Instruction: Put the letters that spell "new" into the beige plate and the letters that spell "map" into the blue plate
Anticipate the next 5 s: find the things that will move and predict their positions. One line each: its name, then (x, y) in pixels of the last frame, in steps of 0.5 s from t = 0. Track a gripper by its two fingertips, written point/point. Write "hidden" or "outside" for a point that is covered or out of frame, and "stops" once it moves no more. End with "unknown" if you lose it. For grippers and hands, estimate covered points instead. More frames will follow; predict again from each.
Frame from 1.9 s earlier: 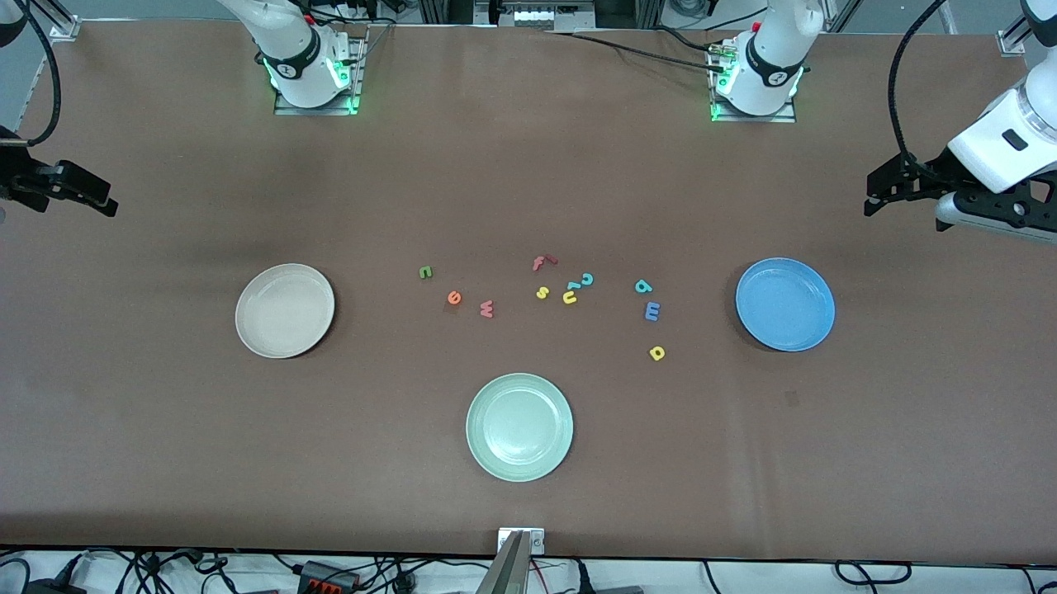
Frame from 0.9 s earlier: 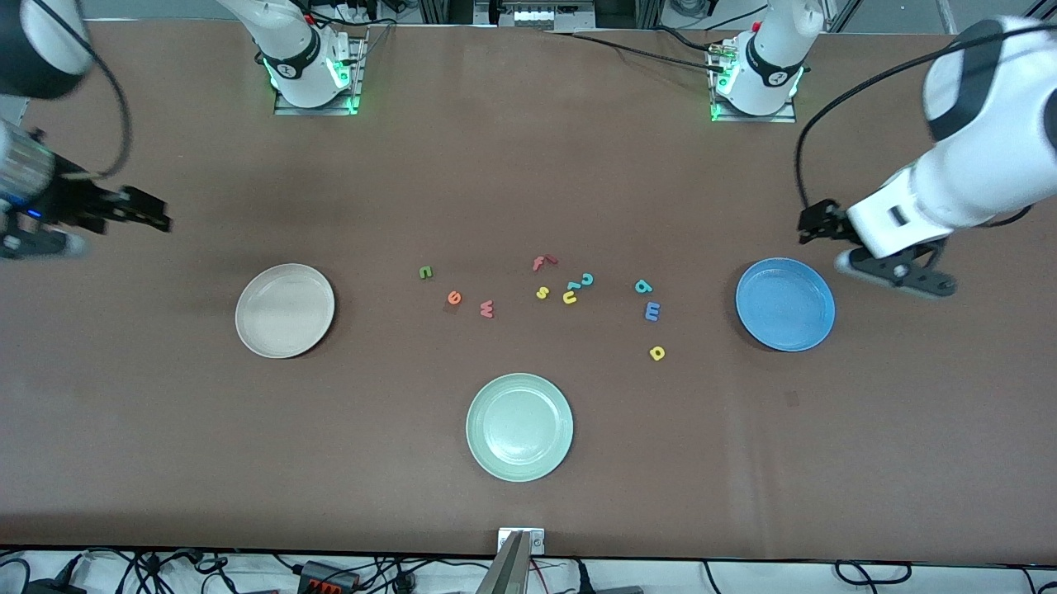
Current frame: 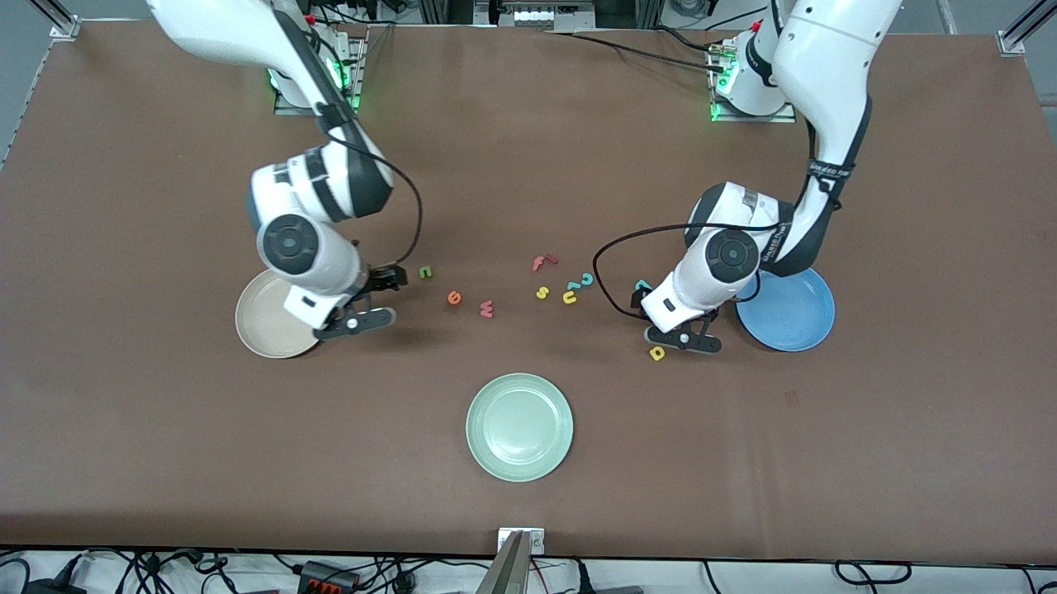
green letter n: (426, 272) hidden hidden hidden hidden hidden hidden hidden (297, 323) stops
robot's left gripper: (643, 310)/(686, 318) (644, 307)/(675, 313) (650, 312)/(665, 315) (670, 309)/(682, 312) (790, 307)/(803, 310) (766, 297)/(782, 302) (700, 288)/(743, 297) (638, 285)/(679, 276) (637, 293)/(664, 281) (634, 291)/(655, 282) (638, 290)/(649, 285)
robot's right gripper: (346, 297)/(392, 286) (394, 289)/(437, 284) (411, 278)/(449, 275) (414, 274)/(444, 272) (422, 273)/(434, 272) (389, 285)/(401, 286) (285, 306)/(297, 308) (283, 320)/(308, 323) (333, 321)/(379, 317) (408, 306)/(452, 300) (432, 302)/(468, 298)

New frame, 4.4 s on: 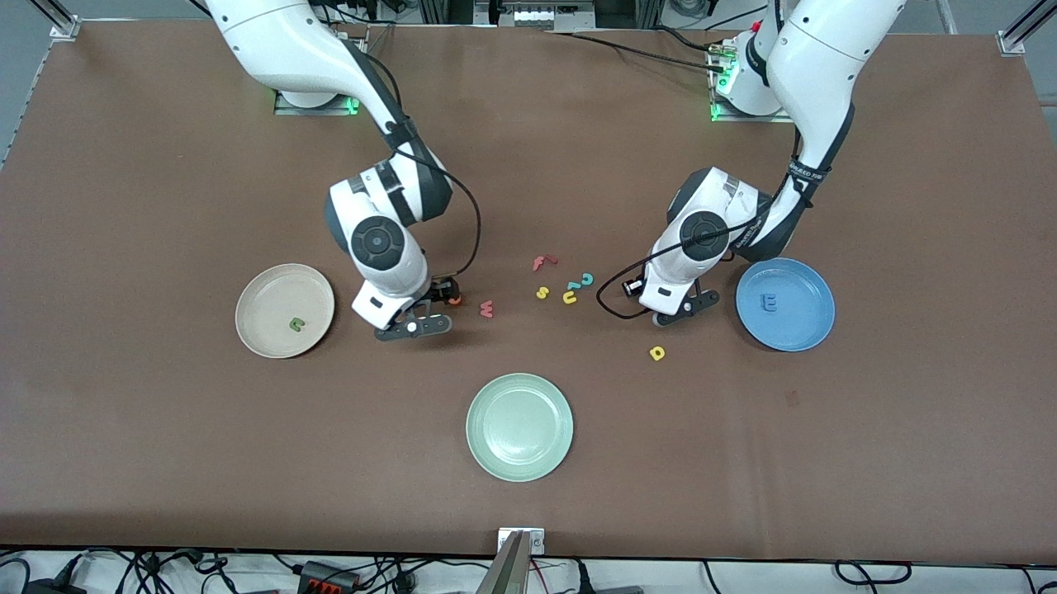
robot's left gripper: (633, 291)/(656, 281) (638, 290)/(649, 285) (689, 291)/(702, 288) (770, 298)/(784, 297) (790, 292)/(808, 292) (757, 303)/(804, 307) (681, 321)/(729, 333) (651, 358)/(695, 364) (634, 356)/(676, 360) (644, 355)/(675, 357) (649, 354)/(665, 355)
robot's right gripper: (401, 307)/(445, 300) (432, 302)/(469, 298) (435, 302)/(466, 300) (438, 302)/(464, 300) (444, 301)/(459, 301) (430, 313)/(442, 313) (313, 324)/(327, 324) (282, 300)/(295, 300) (286, 296)/(303, 296) (297, 310)/(343, 306) (402, 311)/(446, 299)

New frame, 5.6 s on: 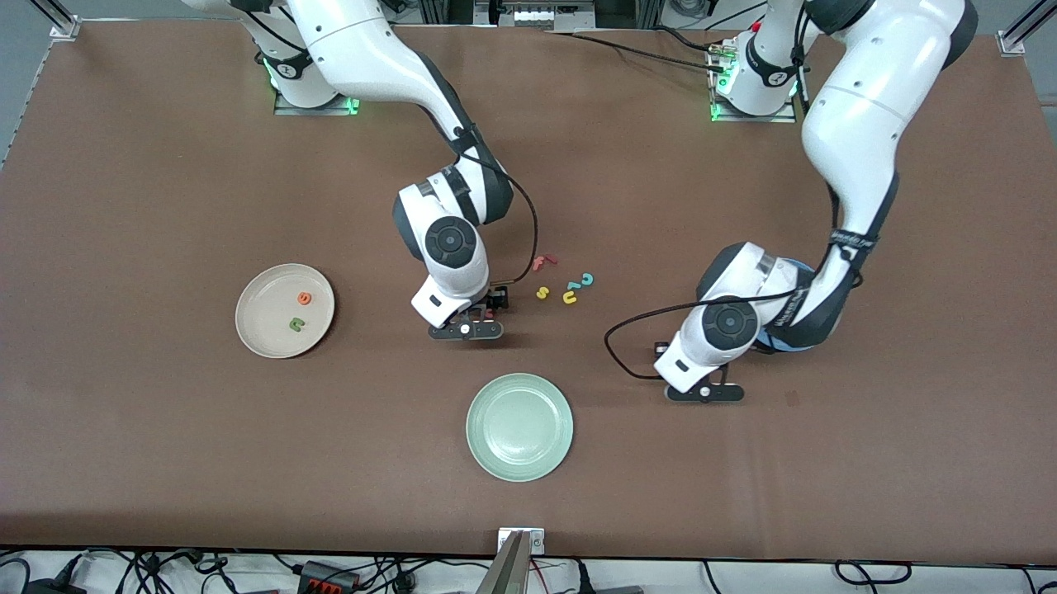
red letter w: hidden hidden hidden (462, 328) hidden (272, 305) stops
robot's left gripper: (677, 355)/(693, 355) (760, 332)/(777, 333) (782, 312)/(798, 314) (776, 310)/(820, 315) (800, 303)/(856, 309) (824, 274)/(887, 280) (864, 251)/(928, 254) (892, 218)/(959, 219) (884, 220)/(952, 222) (877, 206)/(945, 209) (877, 203)/(944, 206)
robot's right gripper: (451, 310)/(491, 309) (468, 307)/(502, 309) (483, 308)/(495, 309) (441, 320)/(453, 321) (314, 309)/(327, 309) (274, 294)/(287, 294) (255, 301)/(272, 300) (227, 310)/(274, 312) (189, 317)/(241, 321) (122, 302)/(179, 307) (30, 250)/(91, 258)

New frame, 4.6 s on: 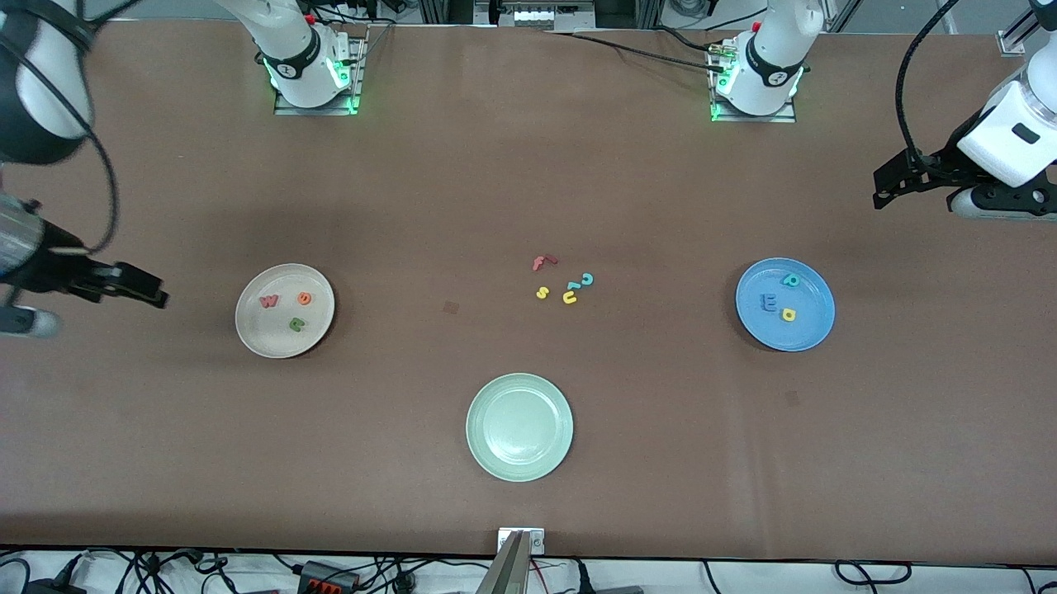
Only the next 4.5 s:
robot's right gripper: (103, 296)/(162, 302) (27, 245)/(89, 253) (32, 215)/(98, 220) (40, 208)/(105, 212) (45, 211)/(110, 215) (49, 212)/(114, 214) (50, 211)/(115, 215) (56, 208)/(120, 211) stops

